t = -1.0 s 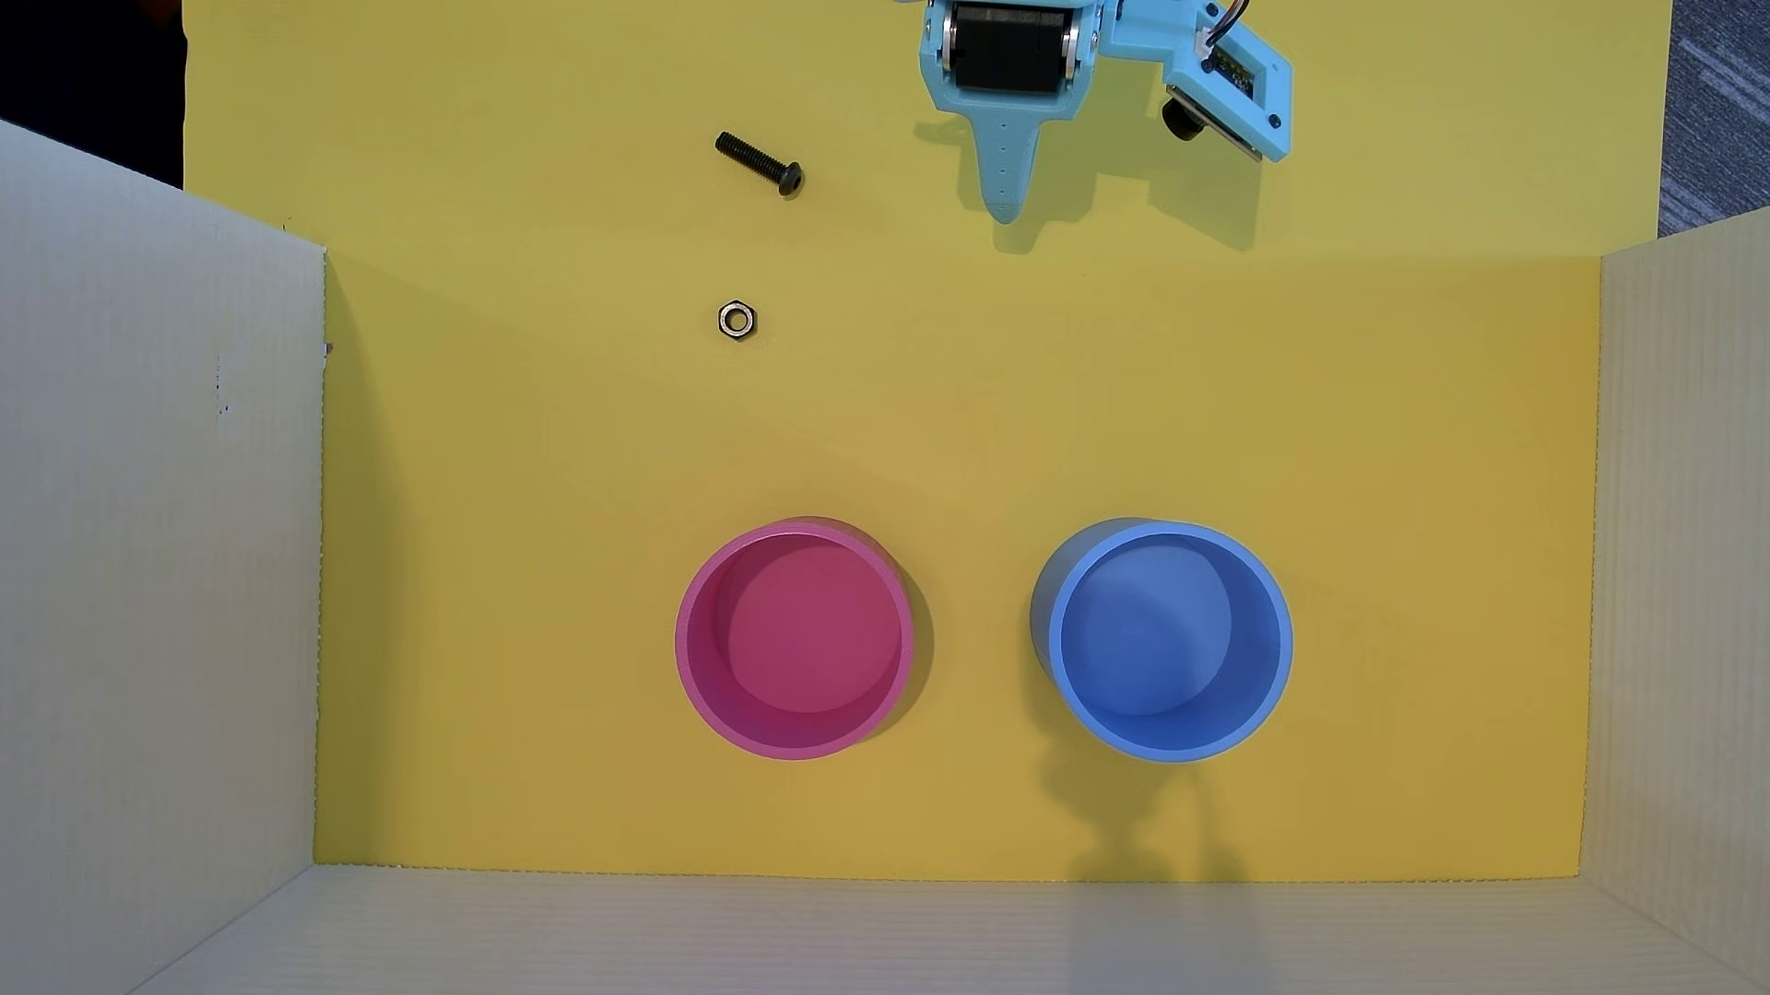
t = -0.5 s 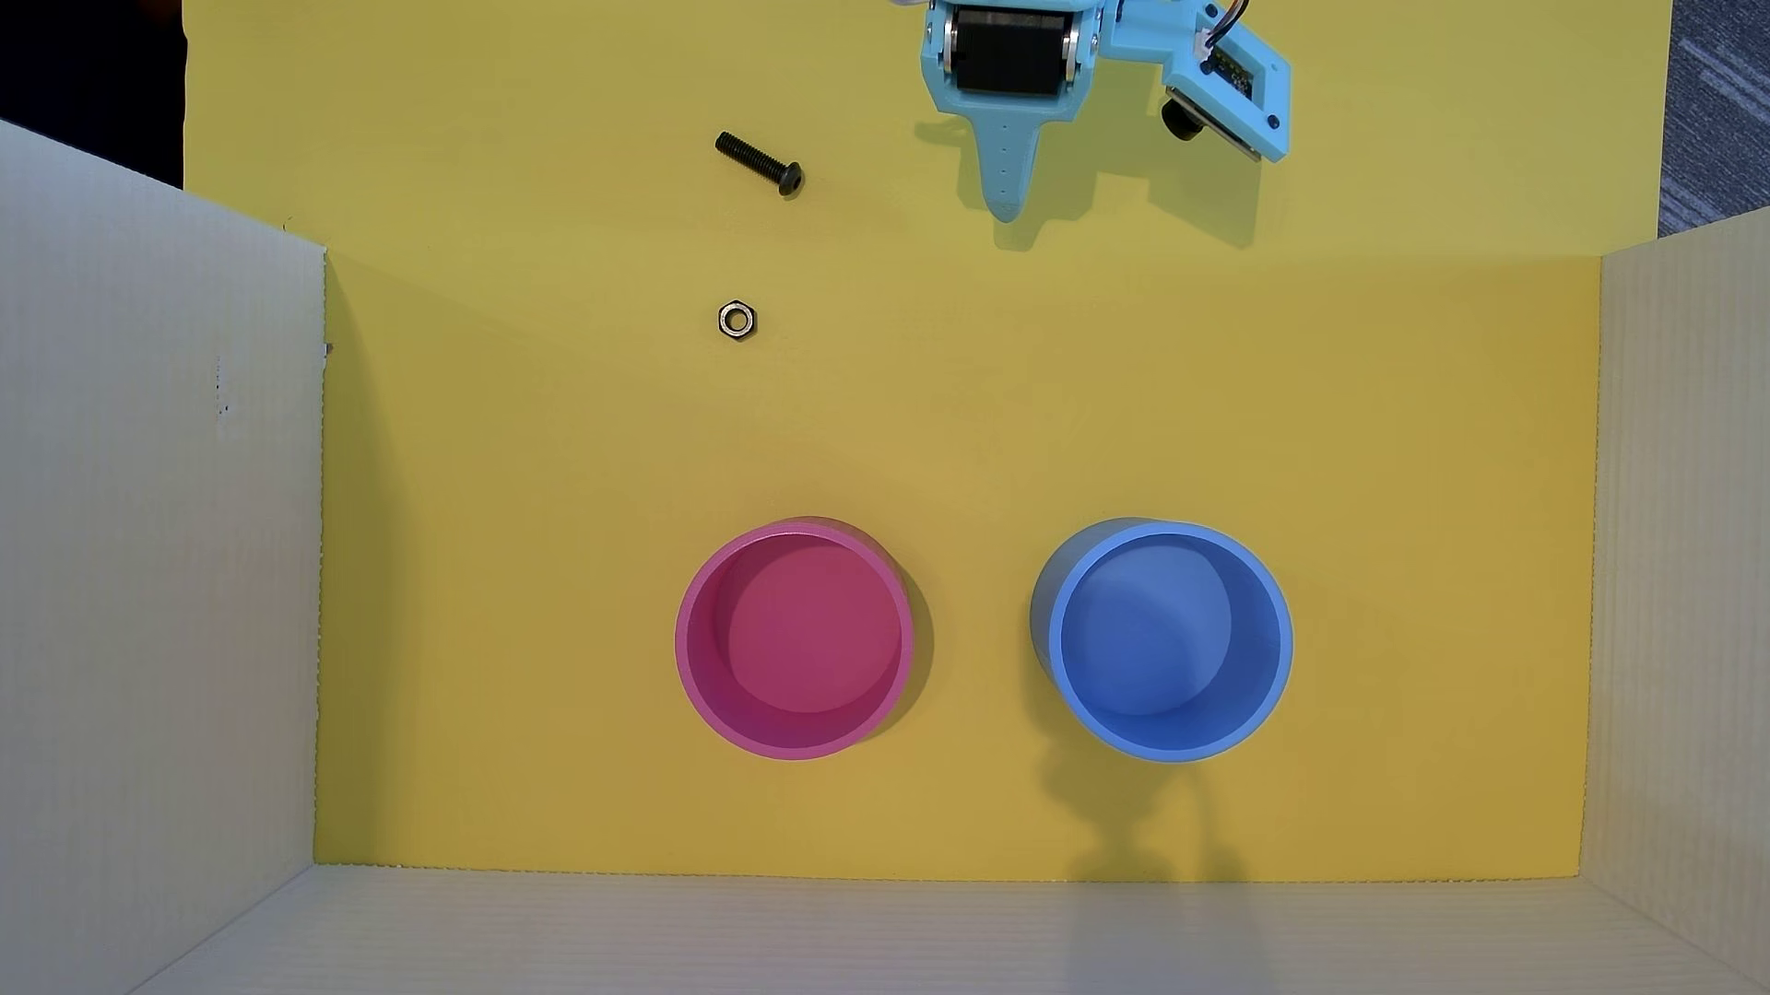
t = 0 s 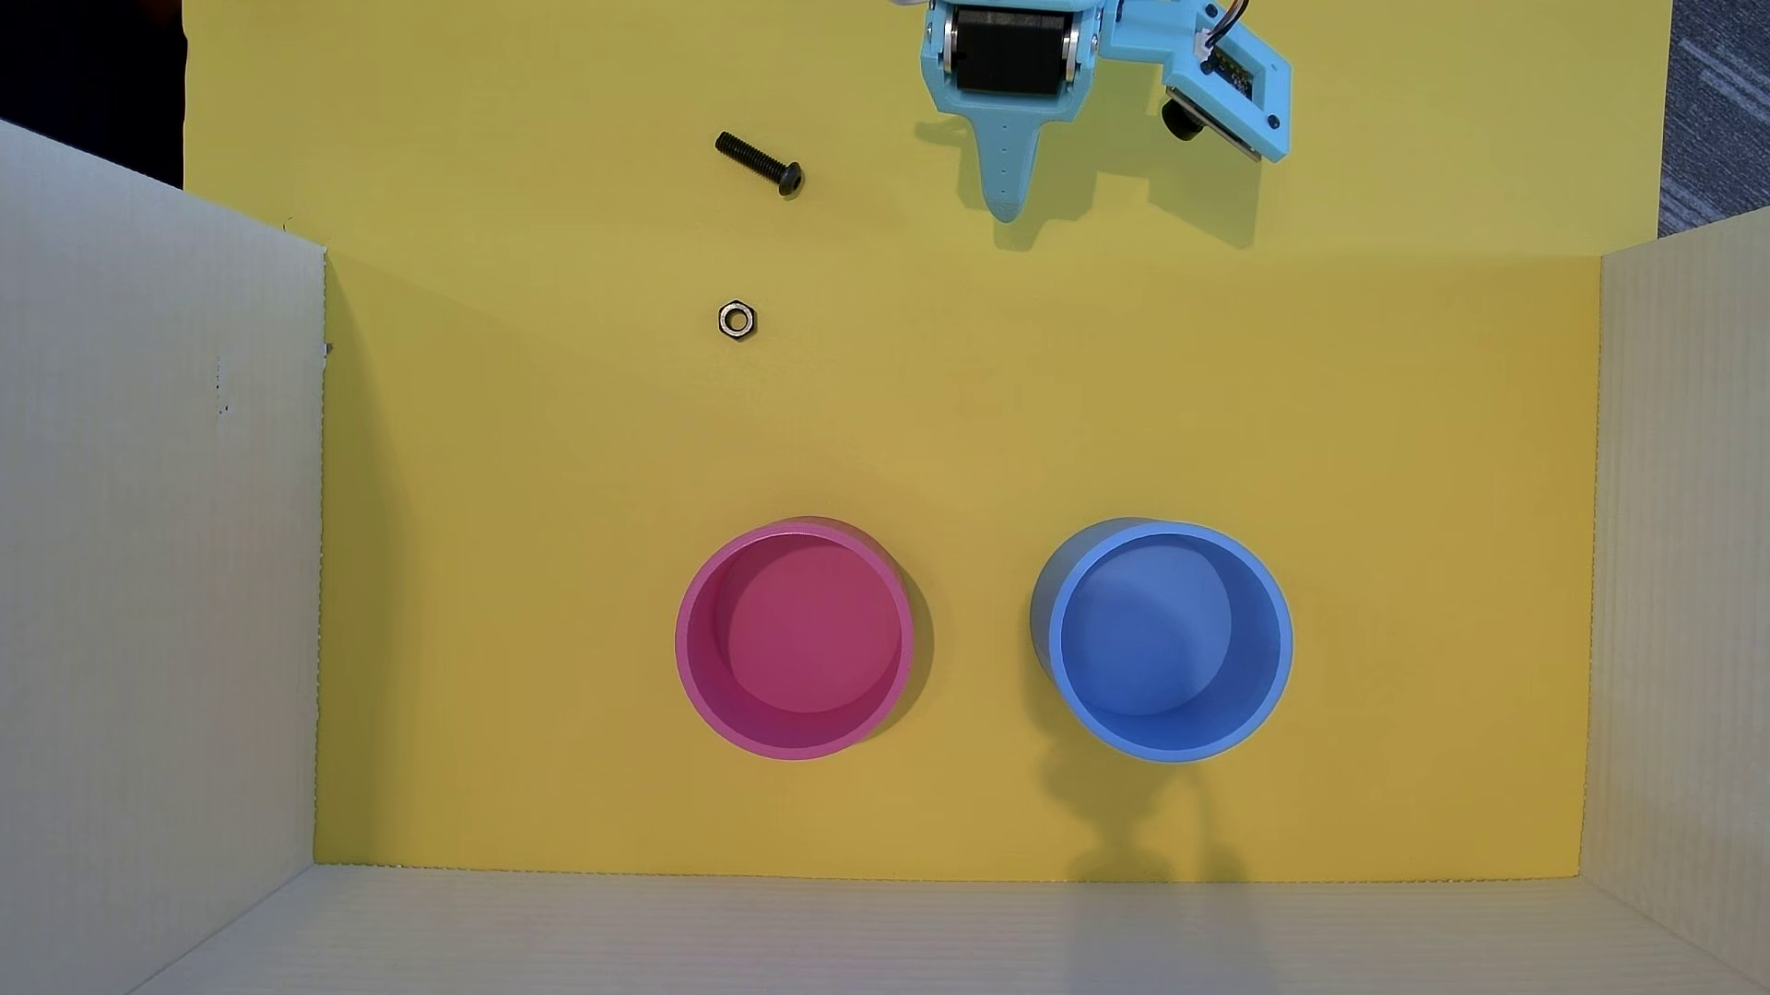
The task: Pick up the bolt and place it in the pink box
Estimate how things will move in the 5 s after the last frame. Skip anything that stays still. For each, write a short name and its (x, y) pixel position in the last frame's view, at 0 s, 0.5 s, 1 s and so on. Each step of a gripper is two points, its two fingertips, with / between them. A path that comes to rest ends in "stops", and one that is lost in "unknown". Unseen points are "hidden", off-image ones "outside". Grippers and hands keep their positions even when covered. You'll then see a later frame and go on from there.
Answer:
gripper: (998, 216)/(998, 214) (998, 216)/(998, 214) (978, 234)/(978, 232) (978, 227)/(978, 226) (850, 205)/(851, 203) (625, 72)/(627, 71) (701, 130)/(703, 128) (736, 140)/(758, 110) (755, 130)/(778, 87) (760, 148)/(785, 99) (756, 177)/(780, 129)

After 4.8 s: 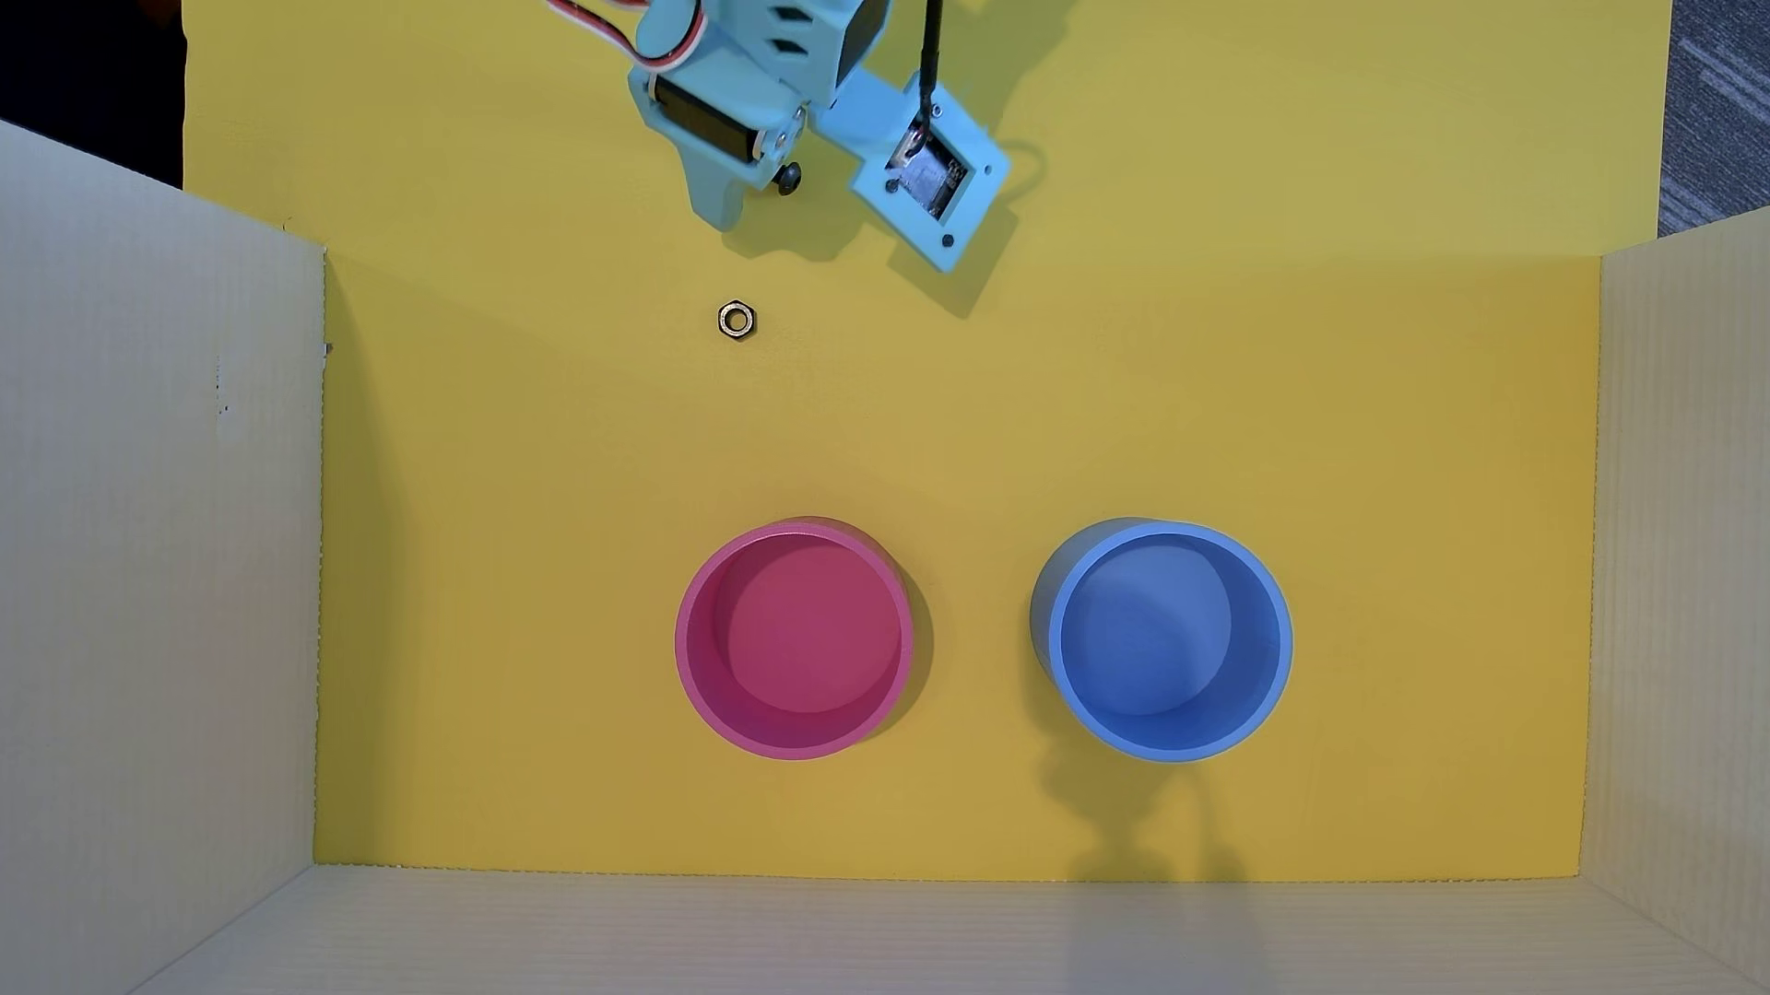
black bolt: (761, 163) (727, 195) (694, 228) (690, 322) (705, 457) hidden hidden hidden hidden (852, 569) (852, 569)
gripper: (756, 168)/(780, 119) (750, 188)/(760, 166) (739, 201)/(742, 195) (666, 331)/(670, 325) (765, 452)/(768, 446) (723, 611)/(725, 604) (809, 717)/(811, 709) (825, 704)/(832, 665) (822, 648)/(823, 644) (892, 461)/(892, 459) (939, 329)/(939, 328)

